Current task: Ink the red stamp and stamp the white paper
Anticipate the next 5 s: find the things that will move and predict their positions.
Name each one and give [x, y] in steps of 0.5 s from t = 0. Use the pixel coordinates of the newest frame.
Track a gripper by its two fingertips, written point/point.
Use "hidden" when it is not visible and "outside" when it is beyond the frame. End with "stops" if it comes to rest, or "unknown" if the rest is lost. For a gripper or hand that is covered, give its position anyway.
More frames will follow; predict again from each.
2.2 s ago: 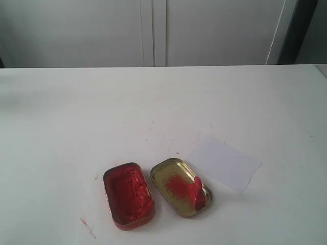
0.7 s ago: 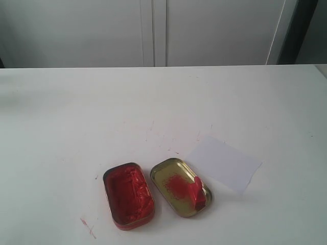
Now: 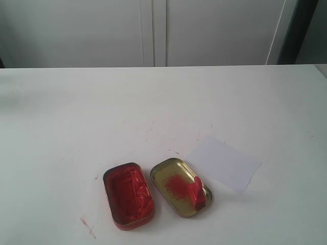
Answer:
black robot gripper: outside outside outside outside outside outside outside outside outside [209, 143]/[213, 144] [206, 151]/[213, 151]

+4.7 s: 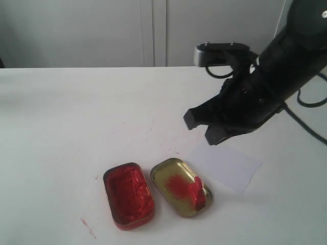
red stamp: [197, 193] [197, 193] [197, 193] [197, 193] [197, 193] [197, 193] [197, 193] [191, 176] [161, 163] [144, 168] [131, 178]
black robot gripper: [209, 143]/[213, 144] [205, 156]/[213, 155] [200, 169]/[212, 166] [196, 181]/[212, 177] [195, 187]/[209, 183] [195, 193]/[206, 190] [194, 196]/[204, 195] [188, 178]/[197, 177] [159, 165]/[168, 163] [142, 170]/[150, 169] [129, 181]/[137, 179]

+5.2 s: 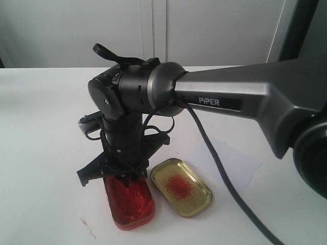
red stamp: [126, 182] [127, 184] [128, 186] [128, 187] [122, 177] [122, 174] [123, 177] [124, 180] [125, 175] [127, 179] [126, 179]
red ink tin: [129, 196] [129, 196] [129, 196] [129, 196] [122, 185] [122, 182] [122, 185] [125, 188] stops
black robot gripper: [124, 185]/[131, 183] [124, 186]/[132, 185] [125, 188]/[133, 186] [125, 189]/[133, 188] [118, 178]/[126, 177] [118, 175]/[126, 173] [119, 178]/[127, 177] [121, 181]/[129, 179] [122, 176]/[130, 175] [123, 180]/[132, 179] [123, 180]/[131, 179]

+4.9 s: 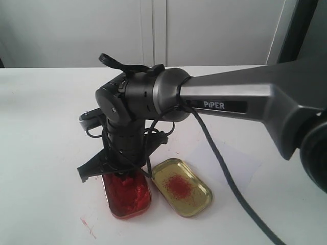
red stamp: [126, 180] [127, 178] [130, 187] [128, 180] [126, 172] [124, 162] [164, 152] [215, 152] [221, 147] [223, 146] [221, 150]
red ink tin: [126, 186] [128, 185] [130, 193] [127, 187] [126, 186] [128, 187] stops
black robot gripper: [123, 181]/[131, 179] [124, 179]/[132, 177] [127, 187]/[135, 186] [124, 180]/[132, 179] [123, 173]/[131, 172] [123, 163]/[130, 162] [162, 153]/[170, 152] [214, 154]/[222, 152] [219, 149]/[227, 147] [221, 148]/[229, 146] [219, 152]/[226, 150]

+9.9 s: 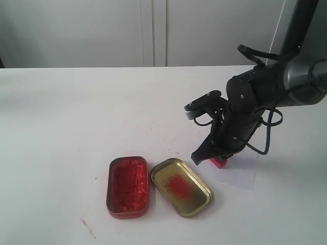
red stamp: [219, 160] [216, 157] [214, 155] [210, 155] [207, 154] [194, 143] [170, 128] [161, 127] [164, 133] [165, 136] [166, 137]
black robot gripper: [218, 161]/[225, 158] [215, 158]/[223, 155] [213, 156]/[221, 153] [210, 156]/[217, 153] [206, 155]/[214, 153] [194, 144]/[199, 142] [170, 127]/[174, 129] [162, 124]/[166, 129] [164, 130]/[168, 135] [165, 134]/[170, 138] [166, 135]/[170, 139]

